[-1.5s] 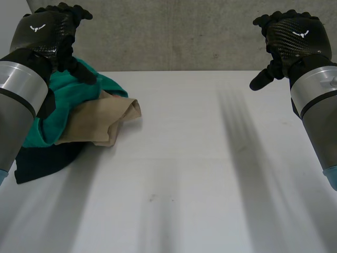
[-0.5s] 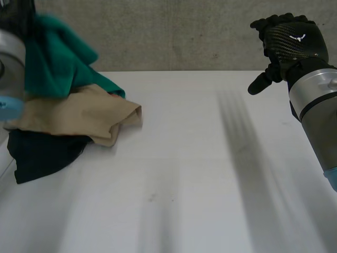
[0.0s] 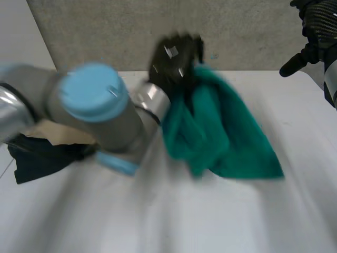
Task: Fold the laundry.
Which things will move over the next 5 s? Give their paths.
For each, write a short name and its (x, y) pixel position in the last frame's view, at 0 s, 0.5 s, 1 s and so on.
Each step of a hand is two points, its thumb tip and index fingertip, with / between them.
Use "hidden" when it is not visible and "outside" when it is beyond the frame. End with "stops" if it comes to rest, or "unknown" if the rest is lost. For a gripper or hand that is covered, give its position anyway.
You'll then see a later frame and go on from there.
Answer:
green towel: (219, 129) (219, 140) (219, 151) (219, 160) (221, 161) (224, 161) (233, 157) (237, 153) (221, 142) (193, 126) (166, 109)
khaki shorts: (76, 115) (67, 112) (58, 108) (50, 106) (50, 111) (50, 115) stops
dark navy garment: (47, 149) (41, 148) (35, 147) (31, 147) (31, 147) (31, 147) (31, 147) (31, 147) hidden hidden hidden
left robot hand: (195, 82)/(201, 61) (157, 88)/(162, 63) (119, 94)/(122, 66) (98, 106)/(100, 76) (146, 140)/(149, 120) (185, 171)/(188, 155) (189, 185)/(192, 151) (181, 161)/(183, 139) (164, 124)/(165, 114) (145, 96)/(148, 84) (126, 68)/(131, 54)
right robot hand: (283, 73)/(292, 4) (278, 101)/(277, 40) (274, 129)/(263, 76) (267, 152)/(250, 108) (251, 155)/(243, 127) (242, 153)/(240, 138) (260, 133)/(254, 119) (268, 119)/(261, 107) (264, 116)/(256, 99) (257, 117)/(246, 90) (250, 117)/(237, 82)

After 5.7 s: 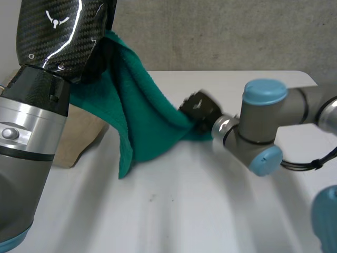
green towel: (140, 111) (176, 153) (184, 159) (189, 163) (187, 159) (185, 156) (199, 158) (192, 59) (189, 94) (189, 122) (195, 145)
left robot hand: (103, 61)/(109, 40) (126, 110)/(132, 95) (122, 113)/(128, 98) (118, 115)/(124, 100) (112, 115)/(118, 101) (106, 116)/(112, 101) (99, 138)/(104, 126) outside (105, 138)/(111, 125) (100, 143)/(106, 131) (87, 180)/(97, 164)
right robot hand: (197, 130)/(183, 117) (237, 189)/(220, 171) (243, 175)/(227, 160) (248, 165)/(233, 150) (252, 166)/(237, 150) (256, 167)/(242, 150) (307, 146)/(292, 133) outside (275, 134)/(267, 120) (278, 134)/(270, 120) (307, 165)/(294, 153)

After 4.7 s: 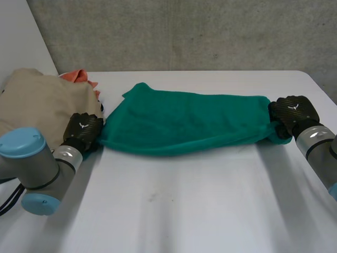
green towel: (189, 121) (199, 161) (211, 113) (203, 58) (204, 153) (209, 152) (215, 151) (216, 151) (216, 151) (227, 153) (237, 156)
khaki shorts: (48, 115) (47, 122) stops
left robot hand: (96, 146)/(102, 134) (80, 203)/(94, 184) (101, 93)/(108, 81) (89, 72)/(96, 58) (107, 184)/(120, 166) (122, 153)/(135, 129) (137, 123)/(151, 92) (134, 129)/(152, 90) (131, 136)/(150, 90) (131, 136)/(149, 88) (128, 136)/(146, 85)
right robot hand: (281, 134)/(273, 120) (324, 186)/(308, 175) (326, 97)/(316, 85) (320, 73)/(314, 59) (322, 174)/(304, 158) (320, 154)/(305, 126) (318, 134)/(306, 94) (331, 150)/(321, 119) (328, 167)/(317, 136) outside (334, 132)/(325, 117)

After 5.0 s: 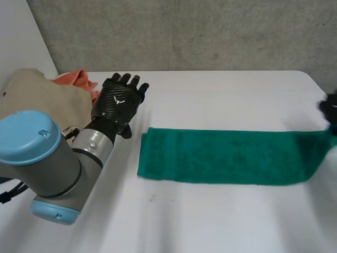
green towel: (237, 156) (194, 153) (195, 154) (191, 156) (187, 158) (183, 160) (182, 160) (191, 154) (254, 128) (304, 108) (304, 109)
left robot hand: (128, 136)/(146, 85) (117, 137)/(134, 85) (125, 139)/(142, 86) (137, 158)/(149, 108) (149, 178)/(155, 129) (153, 192)/(162, 144) (182, 142)/(209, 87) (195, 142)/(232, 87) (197, 137)/(235, 80) (199, 134)/(238, 75) (174, 127)/(207, 69)
right robot hand: (334, 132)/(325, 117) (165, 184)/(133, 161) (250, 173)/(239, 154) (236, 176)/(222, 150) (221, 179)/(205, 146) (215, 177)/(197, 138) (222, 181)/(212, 140) (218, 168)/(213, 146) (276, 138)/(280, 113) (325, 113)/(335, 87) outside

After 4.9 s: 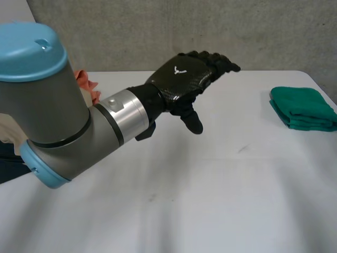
khaki shorts: (47, 122) (47, 122) (117, 67) (201, 136) (217, 157) (206, 150) (180, 133) (177, 147) (176, 148) (173, 149) (170, 83)
left robot hand: (199, 131)/(238, 69) (72, 112)/(84, 69) (101, 39)/(110, 26) (172, 113)/(183, 82) (215, 153)/(221, 128) (206, 147)/(209, 132) (130, 98)/(137, 85) (126, 121)/(136, 81) (146, 191)/(159, 149) (155, 189)/(165, 168) outside
right robot hand: outside (251, 162)/(227, 118) (262, 155)/(243, 109) (296, 136)/(287, 87) (269, 137)/(253, 100) (243, 131)/(223, 107) (240, 109)/(232, 92) (234, 125)/(220, 84) (250, 165)/(228, 129) (240, 159)/(223, 141) outside

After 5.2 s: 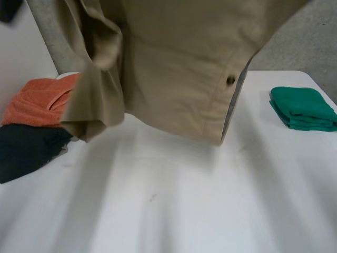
khaki shorts: (168, 50) (176, 89) (184, 128) (187, 143) (186, 142) (185, 141) (186, 136) (189, 118) (195, 133) (188, 124) (183, 117)
left robot hand: outside outside (111, 103)/(114, 61) (119, 168)/(129, 131) (122, 191)/(135, 159) (121, 180)/(133, 152) (122, 177)/(132, 152) (111, 104)/(120, 89) (119, 102)/(126, 90) (118, 135)/(127, 119) (117, 161)/(128, 142)
right robot hand: outside outside (252, 114)/(233, 69) (247, 162)/(228, 125) (248, 175)/(232, 148) (253, 161)/(241, 145) (257, 156)/(246, 139) (269, 117)/(257, 101) (266, 103)/(255, 87) (251, 123)/(240, 107) (239, 140)/(229, 123)

